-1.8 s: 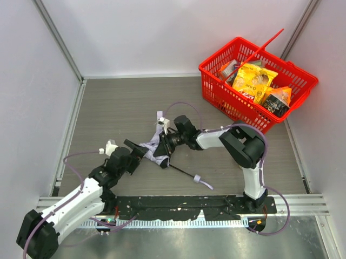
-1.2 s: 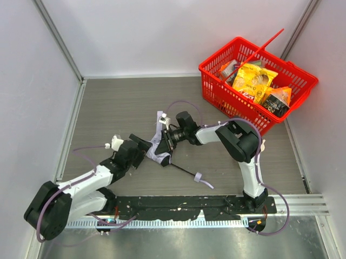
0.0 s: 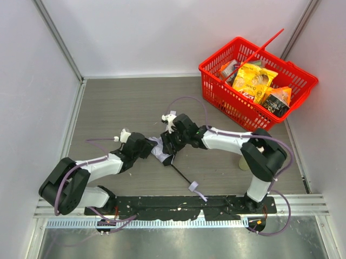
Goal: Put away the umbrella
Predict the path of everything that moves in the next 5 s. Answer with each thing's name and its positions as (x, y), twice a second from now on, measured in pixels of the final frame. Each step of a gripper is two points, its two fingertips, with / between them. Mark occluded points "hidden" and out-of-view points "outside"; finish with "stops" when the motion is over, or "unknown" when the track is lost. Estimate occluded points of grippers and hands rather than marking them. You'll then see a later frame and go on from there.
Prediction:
robot's left gripper: (153, 148)/(156, 143) (152, 150)/(155, 145) (152, 151)/(155, 146) (153, 150)/(156, 145) (144, 155)/(155, 142) (148, 153)/(159, 142) (157, 151)/(160, 145) (157, 150)/(158, 149) (157, 152)/(157, 151) (149, 158)/(159, 145) (151, 157)/(160, 143)
robot's right gripper: (164, 151)/(172, 146) (153, 157)/(161, 145) (157, 157)/(164, 146) (159, 153)/(161, 149) (158, 153)/(161, 150) (160, 155)/(162, 154) (160, 154)/(162, 154) (163, 156)/(166, 154) (161, 156)/(171, 149) (163, 154)/(165, 153) (162, 155)/(164, 154)

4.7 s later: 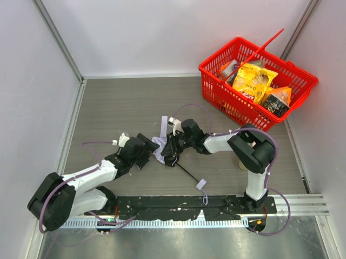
lavender folding umbrella: (172, 160) (172, 160) (171, 161) (172, 160) (173, 160) (175, 162) (176, 164) (177, 164) (177, 163) (178, 163) (176, 166)
robot's left gripper: (148, 159)/(158, 145) (151, 157)/(159, 142) (147, 157)/(155, 142) (152, 152)/(159, 137) (156, 147)/(158, 144) (159, 150)/(163, 145) (160, 153)/(163, 148) (160, 153)/(164, 148) (159, 154)/(165, 147) (156, 157)/(168, 145) (160, 153)/(164, 148)
robot's right gripper: (162, 155)/(164, 153) (162, 155)/(164, 154) (162, 157)/(164, 155) (161, 155)/(163, 154) (161, 157)/(163, 154) (163, 157)/(173, 147) (156, 163)/(164, 149) (163, 163)/(170, 150) (165, 157)/(168, 153) (162, 159)/(165, 157) (161, 159)/(164, 158)

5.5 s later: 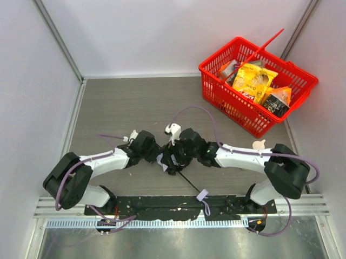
lavender folding umbrella: (177, 168) (179, 168) (179, 168) (179, 169) (178, 170) (178, 172) (179, 171) (180, 170) (182, 170) stops
robot's right gripper: (161, 161)/(171, 152) (163, 166)/(173, 153) (165, 161)/(170, 155) (162, 162)/(166, 159) (161, 162)/(164, 162) (160, 161)/(170, 152) (160, 169)/(170, 157) (166, 160)/(169, 156) (167, 159)/(170, 155) (167, 162)/(169, 158) (166, 161)/(169, 158)

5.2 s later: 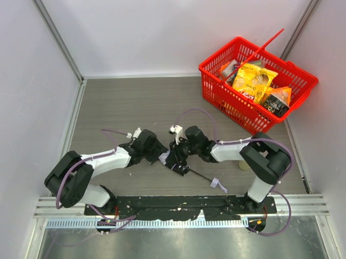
lavender folding umbrella: (184, 170) (183, 171) (181, 172) (184, 172) (181, 174) (180, 174) (180, 175) (180, 174) (178, 175) (176, 170) (177, 153)
robot's left gripper: (160, 157)/(167, 150) (159, 158)/(164, 152) (157, 159)/(162, 153) (158, 158)/(167, 149) (158, 157)/(162, 152) (158, 158)/(162, 152) (158, 159)/(162, 153) (157, 162)/(167, 149) (161, 158)/(165, 153) (161, 150)/(165, 145) (163, 136)/(166, 132)
robot's right gripper: (166, 161)/(169, 158) (160, 168)/(169, 158) (164, 162)/(166, 160) (165, 163)/(167, 161) (163, 164)/(165, 162) (160, 169)/(169, 158) (164, 166)/(167, 163) (163, 165)/(166, 162) (161, 169)/(164, 166) (161, 164)/(171, 157) (184, 130)/(198, 131)

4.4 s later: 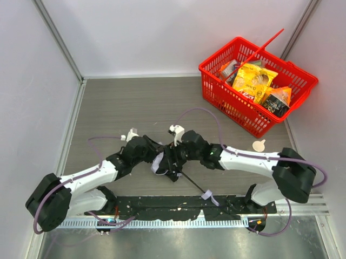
lavender folding umbrella: (176, 172) (177, 155) (178, 139) (182, 124) (182, 122) (182, 123) (183, 125) (181, 129) (180, 142) (178, 165) (180, 172)
robot's left gripper: (161, 151)/(165, 146) (163, 138)/(166, 134) (163, 117)/(164, 114) (165, 99)/(163, 96) (166, 97)/(163, 94) (166, 98)/(163, 95) (167, 100)/(164, 97) (167, 101)/(164, 98) (166, 120)/(166, 115) (159, 146)/(162, 140) (162, 157)/(166, 151)
robot's right gripper: (160, 165)/(170, 159) (180, 135)/(194, 134) (193, 127)/(203, 137) (171, 135)/(172, 148) (164, 138)/(162, 149) (159, 139)/(157, 146) (158, 137)/(157, 143) (157, 141)/(157, 141) (181, 123)/(181, 123) (175, 127)/(175, 127) (166, 148)/(166, 148)

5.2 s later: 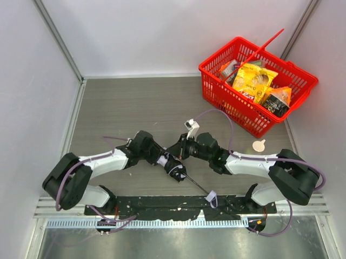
lavender folding umbrella: (180, 174) (182, 173) (185, 173) (186, 173) (170, 159) (147, 127) (153, 139) (160, 153) (168, 167) (170, 166) (170, 160)
robot's left gripper: (164, 159)/(168, 153) (169, 158)/(173, 152) (170, 158)/(174, 152) (171, 155)/(174, 150) (154, 138)/(160, 134) (139, 107)/(147, 109) (152, 136)/(159, 139) (155, 132)/(163, 132) (170, 153)/(173, 155) (177, 150)/(177, 155) (169, 137)/(174, 147)
robot's right gripper: (166, 150)/(166, 150) (166, 154)/(166, 154) (165, 159)/(165, 159) (164, 168)/(166, 166) (158, 149)/(167, 142) (179, 145)/(189, 141) (182, 149)/(192, 144) (182, 152)/(192, 147) (172, 166)/(182, 159) (164, 169)/(168, 160) (160, 163)/(163, 158)

